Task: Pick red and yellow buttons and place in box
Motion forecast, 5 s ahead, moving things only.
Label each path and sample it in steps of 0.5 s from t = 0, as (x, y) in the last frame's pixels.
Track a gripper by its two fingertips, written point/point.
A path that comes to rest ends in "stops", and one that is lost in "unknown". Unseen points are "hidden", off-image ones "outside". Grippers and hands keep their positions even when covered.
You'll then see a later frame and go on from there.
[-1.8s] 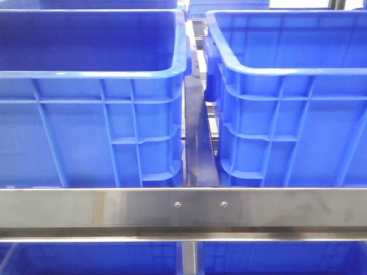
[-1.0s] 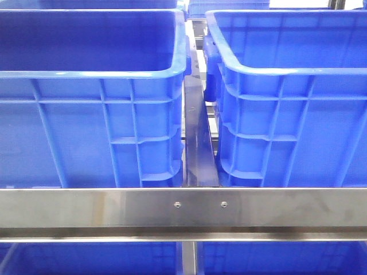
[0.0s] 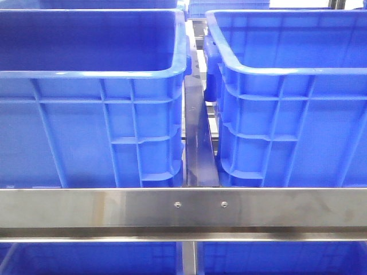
red push button: hidden hidden hidden hidden hidden hidden (76, 72) (81, 36) hidden hidden hidden
left gripper: outside outside outside (34, 61)/(84, 56) (37, 82)/(87, 77) (46, 95)/(86, 91) (57, 93)/(81, 90) (67, 61)/(85, 57) outside outside outside

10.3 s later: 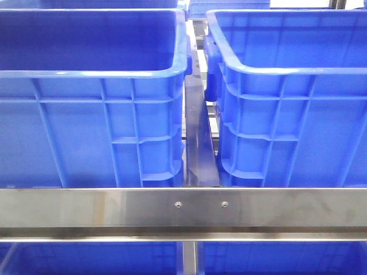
red push button: hidden hidden (337, 33) (316, 59) (303, 73) hidden hidden (298, 79) stops
right gripper: outside outside (333, 13)/(352, 15) (308, 41)/(329, 42) (291, 61)/(313, 60) (287, 64)/(311, 63) (285, 57)/(315, 55) (284, 50)/(319, 46) outside outside outside

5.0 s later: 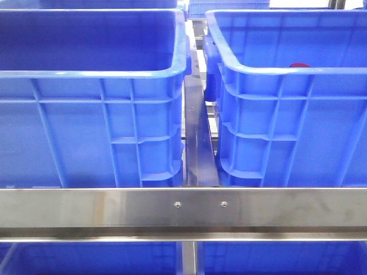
left gripper: outside outside outside outside outside (3, 79)/(41, 83) (8, 106)/(43, 107) (17, 117)/(38, 115) (18, 62)/(38, 56) outside outside

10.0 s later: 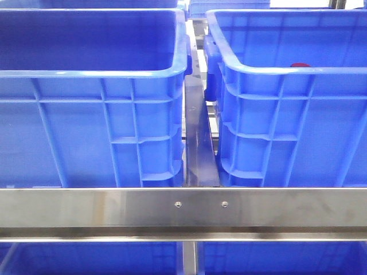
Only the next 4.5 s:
yellow push button: hidden hidden (361, 60) (358, 66) (354, 75) stops
right gripper: outside outside (352, 48)/(366, 48) (348, 54)/(366, 54) (341, 64)/(365, 65) (342, 51)/(366, 50) outside outside outside outside

